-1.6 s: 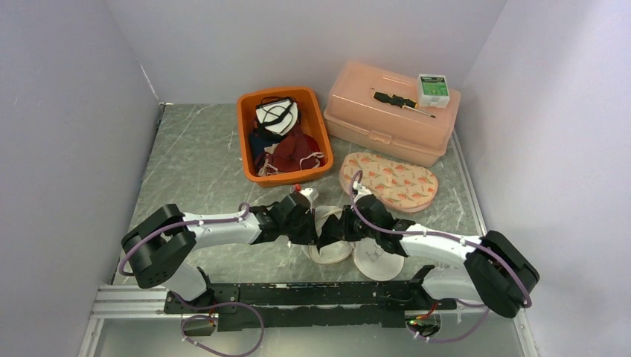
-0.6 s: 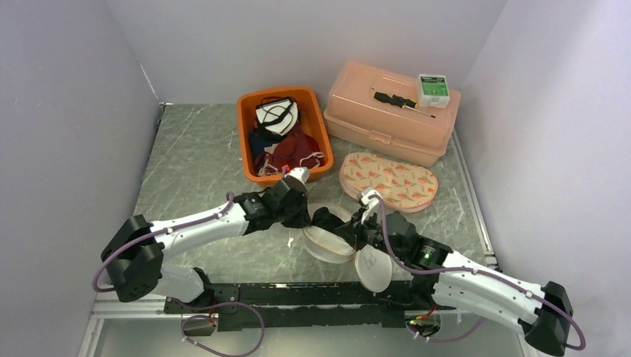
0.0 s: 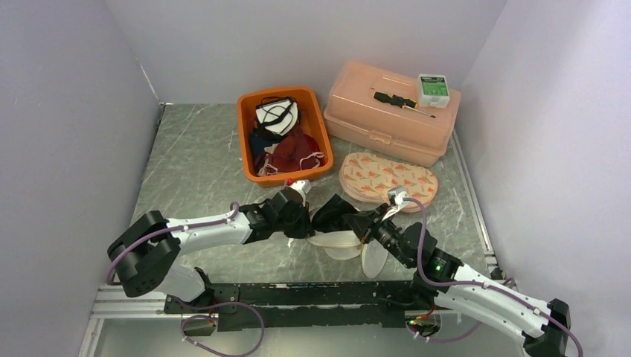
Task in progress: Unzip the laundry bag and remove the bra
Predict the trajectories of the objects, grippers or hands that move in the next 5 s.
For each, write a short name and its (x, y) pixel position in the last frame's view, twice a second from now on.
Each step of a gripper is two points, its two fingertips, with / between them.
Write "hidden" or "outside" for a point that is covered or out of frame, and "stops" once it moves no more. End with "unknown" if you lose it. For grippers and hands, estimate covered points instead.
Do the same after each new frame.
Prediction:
black bra: (334, 215) (336, 216) (337, 216) (337, 218) (336, 222) (337, 223) (324, 213) (310, 193) (293, 172) (276, 144) (273, 103)
round white mesh laundry bag: (348, 247) (347, 247) (346, 247) (348, 249) (350, 251) (364, 257) (369, 257) (366, 256) (359, 252) (351, 248) (351, 247)
robot's left gripper: (314, 232)/(314, 232) (295, 225)/(316, 227) (286, 212)/(305, 218) (316, 213)/(331, 229) (332, 226)/(333, 228) (332, 226)/(332, 226) (315, 210)/(315, 211) (301, 195)/(301, 195) (287, 177)/(287, 177) (265, 144)/(266, 144) (272, 104)/(272, 104)
robot's right gripper: (344, 213)/(345, 213) (348, 213)/(349, 213) (349, 215)/(350, 215) (347, 218)/(348, 218) (346, 219)/(347, 218) (344, 219)/(365, 211) (366, 215)/(388, 220) (353, 229)/(376, 232) (356, 234)/(361, 234) (345, 227)/(347, 227) (339, 211)/(359, 211)

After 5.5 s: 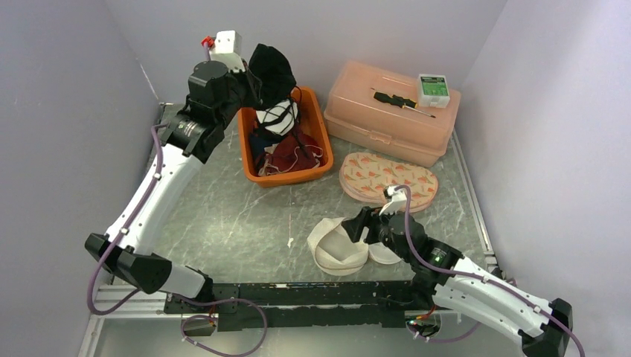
black bra: (272, 77) (280, 115) (278, 140) (276, 149) (271, 154) (267, 157) stops
robot's left gripper: (260, 81)/(260, 81) (269, 119)/(270, 119) (270, 142)/(270, 142) (269, 153)/(269, 153) (273, 164)/(275, 163) (257, 169)/(278, 158) (262, 141)/(277, 136) (272, 158)/(272, 158) (269, 163)/(269, 163) (272, 156)/(296, 151) (302, 240)/(326, 248)
robot's right gripper: (343, 223)/(361, 220) (342, 230)/(359, 225) (343, 230)/(359, 224) (342, 230)/(358, 225) (341, 230)/(358, 225) (344, 230)/(360, 224) (344, 228)/(361, 222) (345, 227)/(361, 221) (346, 228)/(363, 223) (351, 224)/(369, 220) (355, 221)/(375, 219)

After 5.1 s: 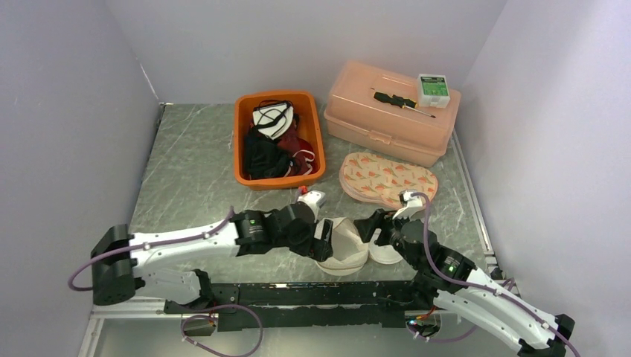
round white mesh laundry bag: (352, 247) (353, 246) (322, 242) (314, 242) (309, 240) (309, 239) (313, 212) (321, 198) (320, 199) (333, 201) (335, 200)
robot's left gripper: (308, 243)/(331, 252) (309, 242)/(309, 242) (277, 233)/(277, 233) (273, 235)/(273, 235) (271, 235)/(271, 235) (272, 234)/(272, 234) (281, 214)/(281, 214) (286, 216)/(286, 216) (288, 197)/(288, 197) (289, 200)/(289, 200) (296, 231)/(296, 231)
robot's right gripper: (356, 221)/(374, 219) (352, 225)/(371, 223) (347, 224)/(367, 223) (359, 238)/(377, 242) (359, 237)/(364, 238) (361, 235)/(362, 236) (354, 189)/(354, 189) (363, 175)/(363, 175) (377, 165)/(378, 165) (381, 162)/(382, 161) (367, 186)/(367, 186)

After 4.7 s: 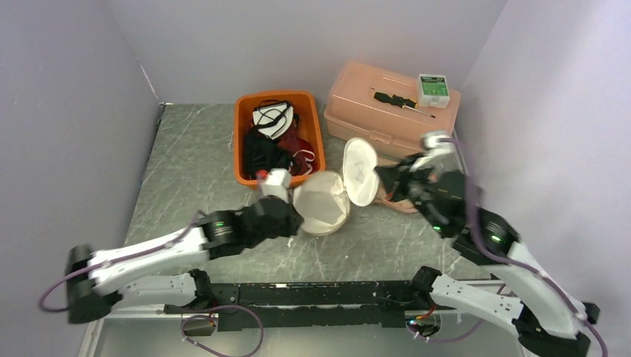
round white mesh laundry bag: (335, 191) (335, 207) (333, 215) (330, 216) (331, 213) (332, 209) (332, 209) (330, 213) stops
robot's left gripper: (302, 219)/(302, 219) (303, 214)/(303, 214) (281, 226)/(308, 230) (287, 216)/(305, 220) (297, 197)/(297, 197) (296, 212)/(296, 212) (295, 215)/(295, 215) (286, 205)/(309, 208) (331, 206)/(355, 224) (342, 192)/(366, 206) (352, 198)/(352, 198)
robot's right gripper: (375, 166)/(376, 166) (377, 170)/(377, 170) (366, 184)/(366, 184) (363, 189)/(364, 189) (377, 148)/(378, 148) (373, 184)/(373, 183) (371, 180)/(371, 180) (365, 183)/(366, 183) (361, 182)/(362, 182) (358, 184)/(358, 184) (351, 184)/(357, 184)

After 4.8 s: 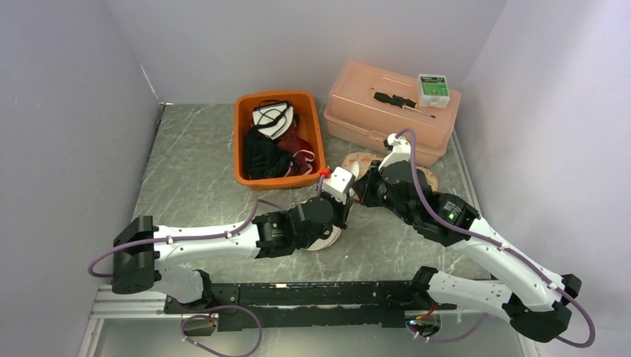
round white mesh laundry bag: (327, 214) (324, 221) (319, 224) (317, 227) (318, 229) (323, 224) (329, 218) (329, 213) (323, 215) (316, 225) (313, 227)
robot's left gripper: (353, 198)/(354, 198) (336, 205)/(336, 205) (318, 213)/(318, 213) (318, 211)/(318, 211) (313, 209)/(326, 215) (290, 219)/(314, 230) (294, 230)/(298, 232) (302, 215)/(302, 215) (305, 209)/(305, 209) (296, 223)/(296, 223) (287, 233)/(287, 233)
robot's right gripper: (354, 184)/(354, 184) (356, 187)/(376, 185) (343, 195)/(361, 192) (323, 184)/(342, 185) (329, 191)/(329, 191) (347, 185)/(347, 185) (356, 189)/(357, 189) (357, 190)/(358, 189) (353, 191)/(353, 190) (332, 207)/(333, 207) (308, 217)/(309, 217)

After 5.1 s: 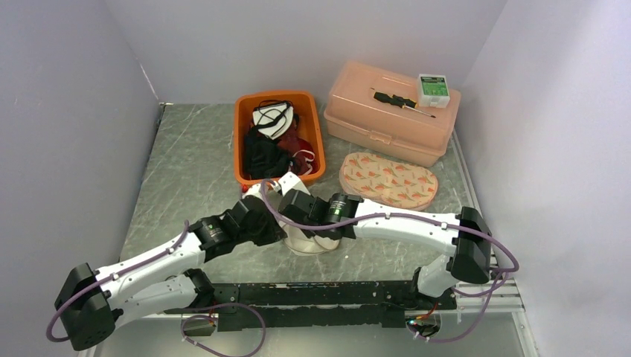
round white mesh laundry bag: (313, 228) (311, 230) (310, 232) (310, 232) (311, 232) (311, 231) (310, 231) (303, 232) (293, 233) (288, 234) (286, 235)
robot's left gripper: (286, 234)/(286, 234) (284, 233)/(284, 233) (270, 237)/(281, 234) (258, 241)/(276, 235) (281, 225)/(301, 222) (288, 228)/(304, 227) (295, 234)/(299, 234) (288, 238)/(288, 238) (281, 242)/(281, 242) (274, 245)/(274, 245) (271, 247)/(271, 247)
robot's right gripper: (307, 221)/(307, 221) (290, 229)/(293, 227) (283, 234)/(293, 227) (279, 229)/(295, 218) (327, 226)/(343, 220) (331, 222)/(347, 218) (334, 222)/(349, 220) (330, 230)/(343, 230) (318, 234)/(330, 233) (308, 228)/(318, 226) (305, 229)/(307, 228)

